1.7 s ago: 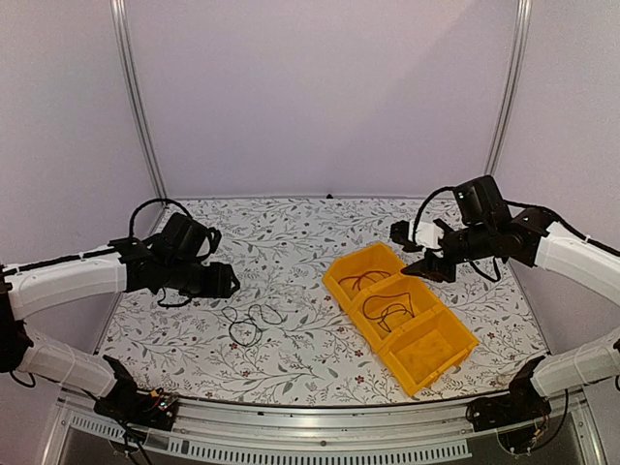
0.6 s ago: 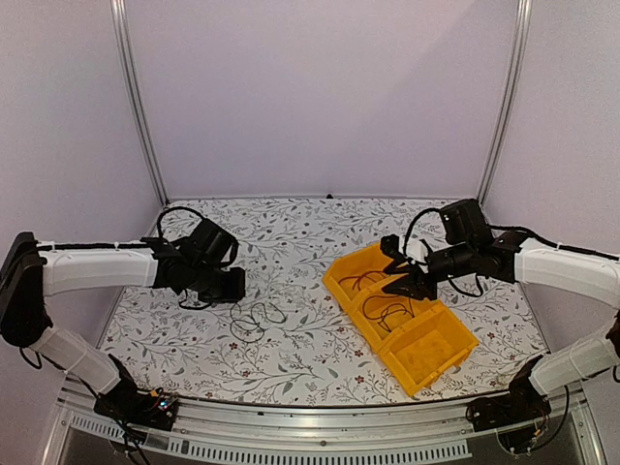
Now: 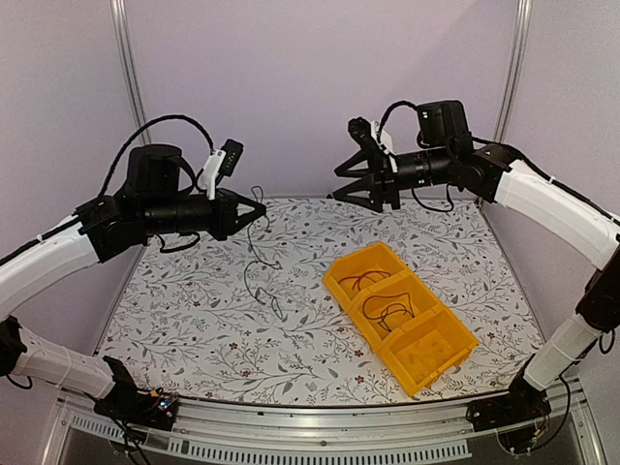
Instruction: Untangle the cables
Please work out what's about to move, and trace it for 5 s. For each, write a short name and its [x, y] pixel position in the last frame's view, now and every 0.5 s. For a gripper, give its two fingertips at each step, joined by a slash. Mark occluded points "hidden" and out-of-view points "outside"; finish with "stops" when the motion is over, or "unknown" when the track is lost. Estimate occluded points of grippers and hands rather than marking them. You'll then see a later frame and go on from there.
black cable: [262, 258] [274, 281] [284, 279] [297, 217] [346, 178] [406, 222] [386, 247] [388, 274] [393, 282] [397, 286] [395, 299]
robot's left gripper: [265, 210]/[265, 210] [290, 239]/[290, 239] [269, 230]/[282, 238] [278, 233]/[293, 236] [258, 244]/[270, 244] [248, 230]/[262, 229] [237, 227]/[252, 226] [229, 226]/[244, 225] [224, 233]/[239, 232] stops
robot's right gripper: [334, 197]/[336, 175] [292, 232]/[291, 211] [291, 219]/[291, 218] [297, 203]/[297, 203] [423, 46]/[423, 46] [419, 124]/[419, 124] [425, 134]/[425, 134] [419, 214]/[419, 214] [432, 234]/[432, 234] [446, 237]/[446, 237] [432, 276]/[432, 275]

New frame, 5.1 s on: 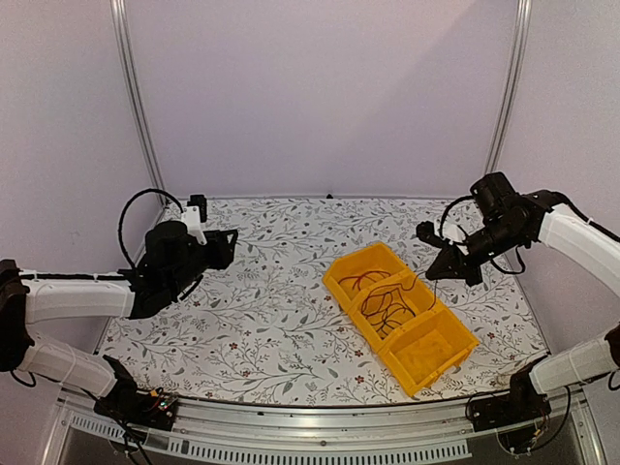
robot's left gripper: [219, 233]/[236, 233] [224, 237]/[240, 237] [227, 243]/[244, 243] [239, 248]/[256, 250] [337, 268]/[354, 272] [365, 279]/[376, 281] [370, 285]/[371, 285] [384, 293]/[384, 294] [400, 300]/[401, 300] [382, 298]/[395, 307] [335, 258]/[360, 273]
robot's right gripper: [428, 276]/[428, 276] [407, 289]/[407, 289] [412, 300]/[412, 295] [406, 281]/[407, 263] [417, 248]/[426, 234] [422, 240]/[433, 227] [422, 241]/[432, 228] stops

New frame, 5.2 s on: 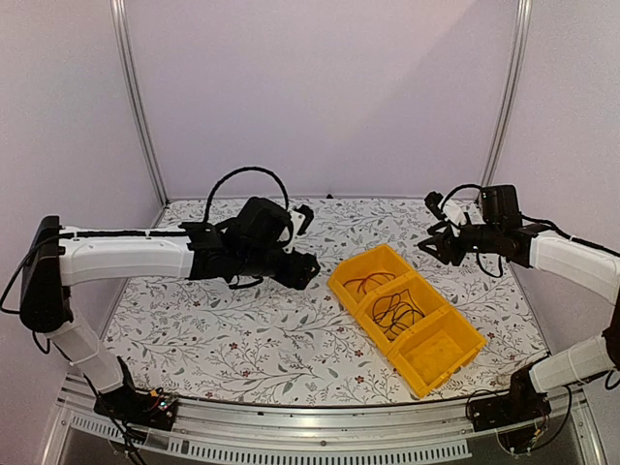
white cable: [274, 293] [274, 293] [274, 293] [274, 293] [274, 293] [272, 287] [276, 279] [283, 283] [287, 285] [289, 285] [289, 273]
robot's left gripper: [292, 258]/[318, 270] [246, 270]/[271, 275] [250, 266]/[271, 270] [251, 262]/[269, 267] [259, 263]/[271, 266] [267, 267]/[267, 267] [283, 231]/[284, 231] [298, 238]/[299, 238] [299, 245]/[299, 245] [293, 240]/[300, 245] [280, 241]/[292, 245]
robot's right gripper: [419, 246]/[429, 232] [418, 248]/[427, 235] [418, 251]/[427, 237] [418, 252]/[427, 238] [418, 256]/[426, 242] [417, 256]/[426, 242] [378, 212]/[382, 196] [322, 249]/[325, 232] [306, 252]/[307, 236] [304, 240]/[304, 240] [307, 226]/[307, 226]

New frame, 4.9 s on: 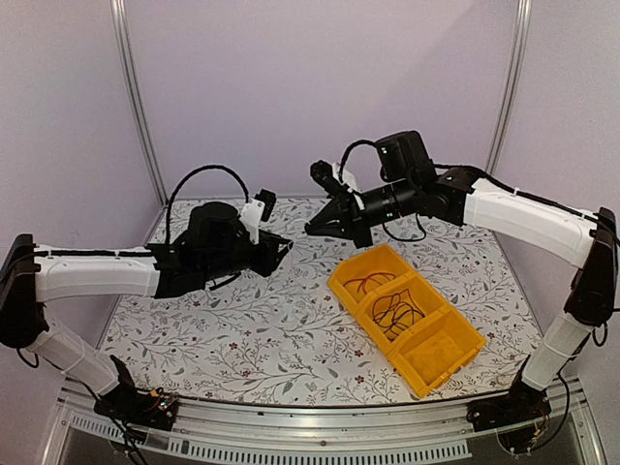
white cable: [290, 279] [290, 233] [312, 184] [305, 197] [306, 197] [363, 180] [404, 200] [425, 242] [441, 244] [442, 292] [443, 339]
robot's left gripper: [279, 239]/[291, 244] [295, 271]/[304, 275] [270, 293]/[284, 298] [272, 278]/[292, 297] [319, 252]/[342, 261] [257, 283]/[276, 282] [262, 241]/[286, 244] [248, 244]/[274, 247] [243, 239]/[270, 242] [242, 244]/[270, 248] [241, 246]/[269, 249]
robot's right gripper: [307, 231]/[307, 231] [311, 160]/[311, 159] [338, 108]/[338, 108] [324, 137]/[324, 137] [321, 135]/[321, 135] [433, 14]/[433, 14] [420, 153]/[420, 152] [456, 179]/[456, 179] [484, 192]/[484, 192] [489, 239]/[489, 239] [470, 293]/[470, 292]

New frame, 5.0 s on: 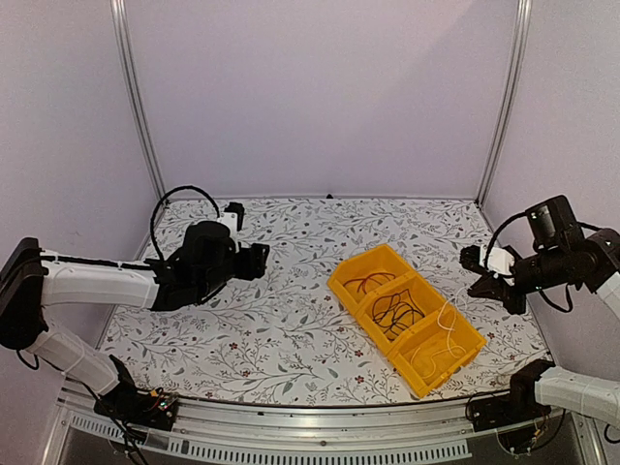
white cable: [443, 339] [438, 350] [434, 354] stops
white cable: [302, 312] [302, 312] [302, 312] [302, 312] [302, 312] [302, 312] [302, 312] [303, 309] [303, 304] [304, 300] [281, 213]
robot's left gripper: [241, 246]/[269, 249] [240, 249]/[268, 252] [242, 254]/[270, 257] [240, 266]/[272, 272] [256, 294]/[279, 296] [252, 292]/[277, 291] [250, 288]/[276, 287] [259, 302]/[285, 302] [270, 293]/[297, 295] [284, 279]/[313, 279] [263, 288]/[289, 285]
robot's right gripper: [470, 293]/[470, 292] [453, 331]/[453, 331] [446, 345]/[445, 335] [448, 299]/[447, 279] [378, 276]/[380, 262] [329, 297]/[331, 284] [320, 312]/[325, 300] [317, 307]/[317, 307] [309, 284]/[309, 284] [300, 267]/[300, 267] [328, 165]/[328, 164]

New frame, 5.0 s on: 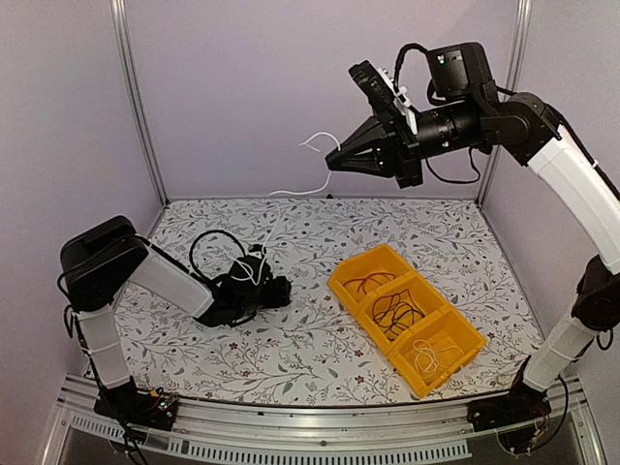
white cable: [281, 213] [306, 244] [346, 250] [393, 260] [439, 272] [465, 290] [448, 334] [437, 344] [434, 348] stops
robot's left gripper: [263, 288]/[289, 285] [231, 274]/[258, 274] [216, 261]/[245, 263] [237, 261]/[267, 263] [247, 262]/[277, 265] [254, 259]/[283, 263] [253, 261]/[283, 265] [247, 268]/[277, 271] [249, 266]/[279, 270] [258, 279]/[282, 291] [279, 317]/[295, 333]
robot's right gripper: [328, 165]/[328, 164] [325, 198]/[325, 198] [367, 208]/[367, 208] [420, 202]/[420, 202] [462, 234]/[462, 233] [497, 255]/[497, 255] [473, 320]/[473, 320] [450, 343]/[450, 343] [444, 355]/[441, 344] [444, 323]/[437, 297] [371, 290]/[369, 271]

